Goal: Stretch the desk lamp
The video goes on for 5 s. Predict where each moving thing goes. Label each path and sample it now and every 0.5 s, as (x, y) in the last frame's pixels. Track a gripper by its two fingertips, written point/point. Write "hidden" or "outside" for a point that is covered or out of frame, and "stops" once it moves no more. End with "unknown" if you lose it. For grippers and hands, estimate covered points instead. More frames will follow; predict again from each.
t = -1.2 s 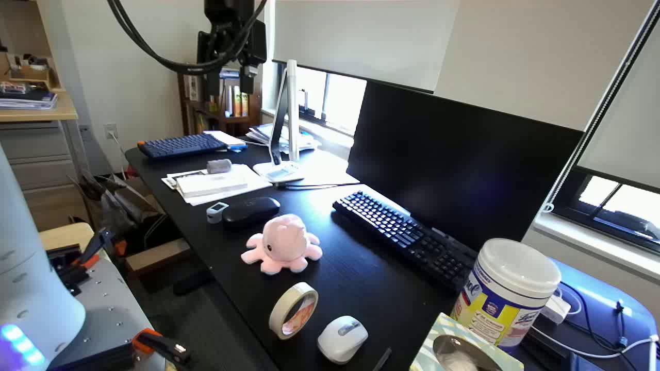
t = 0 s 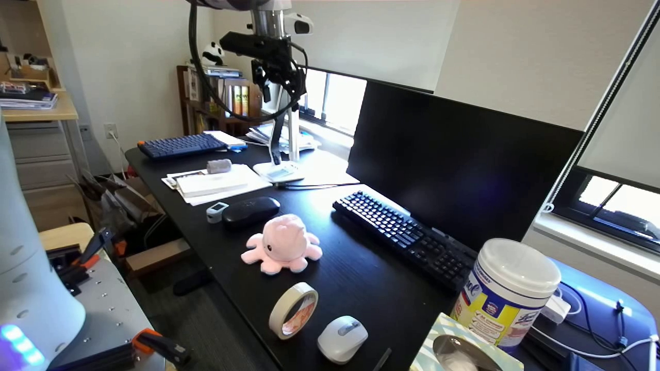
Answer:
white desk lamp: (283, 130) (283, 130) (283, 130) (283, 129) (285, 127) (292, 125) (300, 124) stops
gripper: (294, 110)/(269, 102) (299, 120)/(278, 110) (298, 127)/(277, 117) (305, 132)/(287, 124) (309, 135)/(300, 133) (334, 127)/(330, 128) (340, 108)/(336, 111) (333, 101)/(329, 104) (333, 96)/(330, 100) (308, 107)/(299, 116) (247, 157)/(231, 167)

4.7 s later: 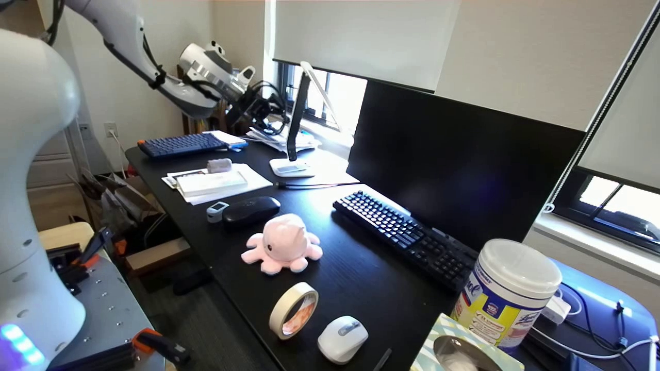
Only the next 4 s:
gripper: (289, 121)/(278, 131) (235, 164)/(219, 172) (220, 173)/(206, 177) (220, 173)/(206, 177) (224, 170)/(211, 174) (260, 116)/(247, 126) (270, 66)/(255, 81) (261, 57)/(243, 72) (261, 90)/(242, 93)

